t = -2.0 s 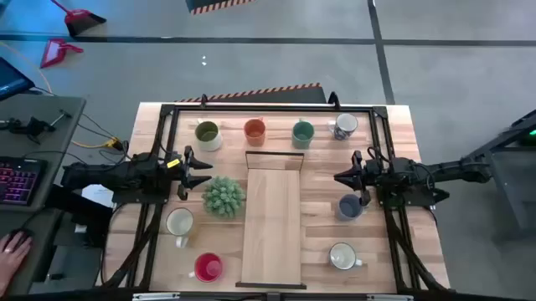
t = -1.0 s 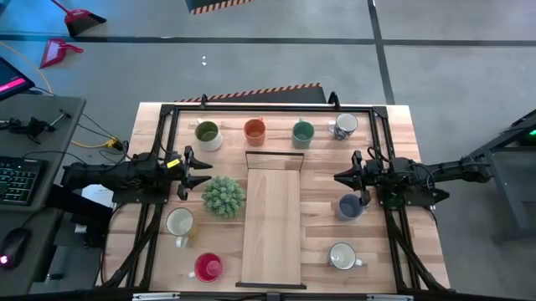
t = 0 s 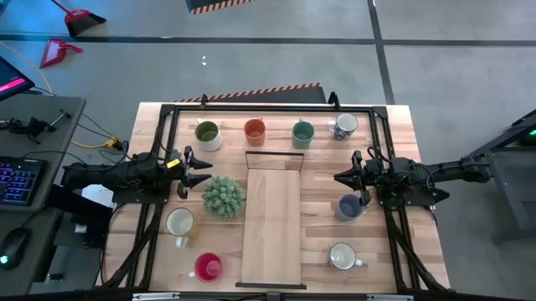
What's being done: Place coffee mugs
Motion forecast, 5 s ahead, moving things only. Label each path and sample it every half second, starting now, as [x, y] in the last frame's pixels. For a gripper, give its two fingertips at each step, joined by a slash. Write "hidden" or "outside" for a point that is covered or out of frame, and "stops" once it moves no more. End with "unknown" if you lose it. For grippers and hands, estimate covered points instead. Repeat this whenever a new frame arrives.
robot's left gripper: [213, 167]/[212, 176] [210, 159]/[208, 166] [209, 152]/[209, 160] [201, 146]/[200, 155] [206, 131]/[209, 140] [213, 126]/[217, 133] stops
robot's right gripper: [334, 178]/[334, 177] [334, 178]/[334, 177] [332, 179]/[332, 178] [343, 154]/[343, 153] [347, 125]/[348, 124] [349, 109]/[350, 108] [339, 117]/[342, 115] [341, 126]/[347, 122] [340, 133]/[346, 128] [337, 138]/[342, 133] [338, 138]/[340, 136]

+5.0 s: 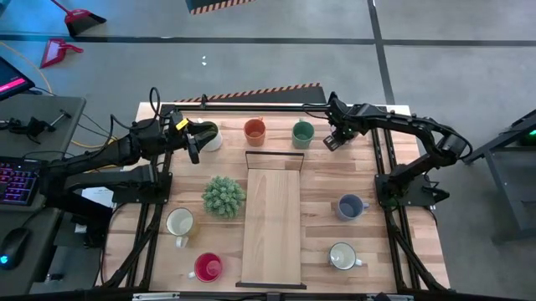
blue patterned white mug: [344, 126] [341, 124] [323, 100] [285, 123] [261, 146] [259, 168] [257, 170] hidden hidden hidden hidden
robot's left gripper: [213, 125]/[217, 133] [213, 126]/[216, 134] [212, 127]/[216, 136] [212, 129]/[216, 137] [208, 127]/[213, 135] [199, 122]/[204, 131] stops
robot's right gripper: [338, 138]/[340, 136] [335, 130]/[335, 130] [319, 106]/[319, 106] [279, 131]/[279, 131] [258, 161]/[258, 161] [256, 176]/[256, 176] [254, 182]/[254, 182] [252, 186]/[252, 186] [250, 190]/[250, 190] [251, 185]/[251, 185] [253, 184]/[253, 184]

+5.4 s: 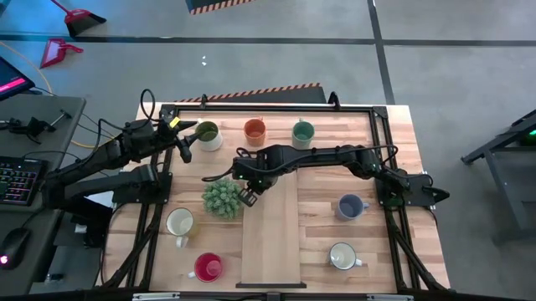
robot's left gripper: [198, 123]/[203, 131] [198, 123]/[203, 131] [198, 122]/[203, 131] [198, 122]/[203, 131] [198, 123]/[203, 131] [198, 123]/[203, 131] [198, 123]/[203, 131] [198, 123]/[203, 131] [199, 120]/[204, 128] [210, 142]/[207, 151] [204, 128]/[210, 134]
robot's right gripper: [255, 188]/[255, 188] [255, 187]/[255, 187] [254, 190]/[254, 190] [251, 190]/[254, 187] [249, 191]/[253, 187] [248, 177]/[251, 173] [283, 140]/[287, 135] [324, 135]/[328, 131] [324, 159]/[326, 155] [322, 160]/[323, 155] [324, 151]/[326, 147]

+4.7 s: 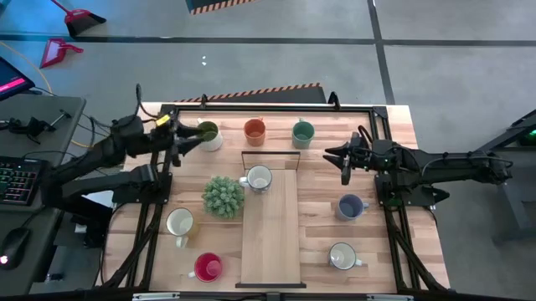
white mug with green interior: [208, 135] hidden hidden hidden hidden hidden [225, 112] [246, 131] [263, 162] [267, 186] [266, 200]
robot's left gripper: [205, 130]/[207, 137] [202, 130]/[209, 137] [204, 136]/[211, 143] [209, 137]/[215, 145] [210, 141]/[214, 148] [216, 137]/[216, 137] [227, 121]/[227, 121] [252, 145]/[252, 145] [266, 181]/[266, 182] [268, 199]/[268, 199] [268, 205]/[268, 206]
robot's right gripper: [323, 155]/[324, 151] [325, 151]/[327, 147] [325, 153]/[327, 149] [324, 158]/[325, 154] [324, 158]/[325, 154] [324, 160]/[325, 156] [324, 161]/[326, 157] [325, 161]/[326, 156] [325, 161]/[326, 157] [326, 164]/[327, 160] [325, 168]/[326, 164]

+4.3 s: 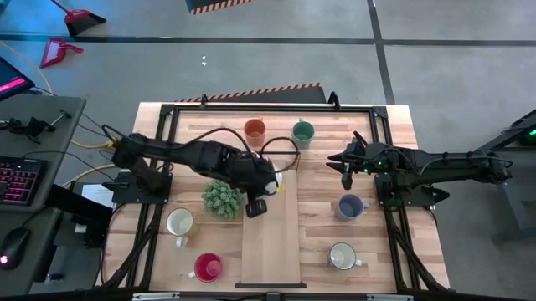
white mug with green interior: [268, 180] [267, 194] [265, 209] [264, 220] [261, 222] [260, 222] [259, 222] [259, 221] [259, 221] [258, 223] [256, 224]
robot's left gripper: [268, 192]/[268, 192] [270, 201]/[270, 202] [261, 225]/[261, 225] [256, 243]/[256, 243] [256, 246]/[255, 246] [254, 248]/[254, 248] [253, 249]/[252, 250] [254, 247]/[253, 250] [256, 242]/[253, 252] [252, 242]/[249, 253] [249, 254]/[246, 265]

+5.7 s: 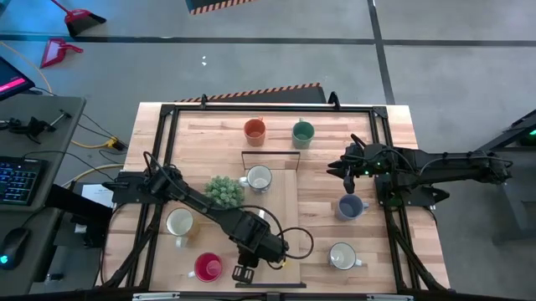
white mug with green interior: [257, 224] [258, 220] [259, 216] stops
robot's left gripper: [253, 256]/[252, 261] [253, 248]/[252, 253] [255, 241]/[254, 245] [252, 236]/[251, 241] [247, 231]/[247, 235] [235, 236]/[235, 241] [211, 210]/[211, 215] [208, 181]/[210, 185] [204, 170]/[205, 174] [210, 164]/[210, 168] [211, 157]/[212, 161]
robot's right gripper: [326, 171]/[327, 166] [327, 171]/[328, 167] [327, 171]/[328, 167] [327, 171]/[328, 167] [327, 173]/[328, 169] [330, 175]/[331, 171] [327, 174]/[328, 170] [316, 147]/[318, 142] [291, 109]/[294, 105] [271, 108]/[273, 104] [262, 113]/[264, 109]

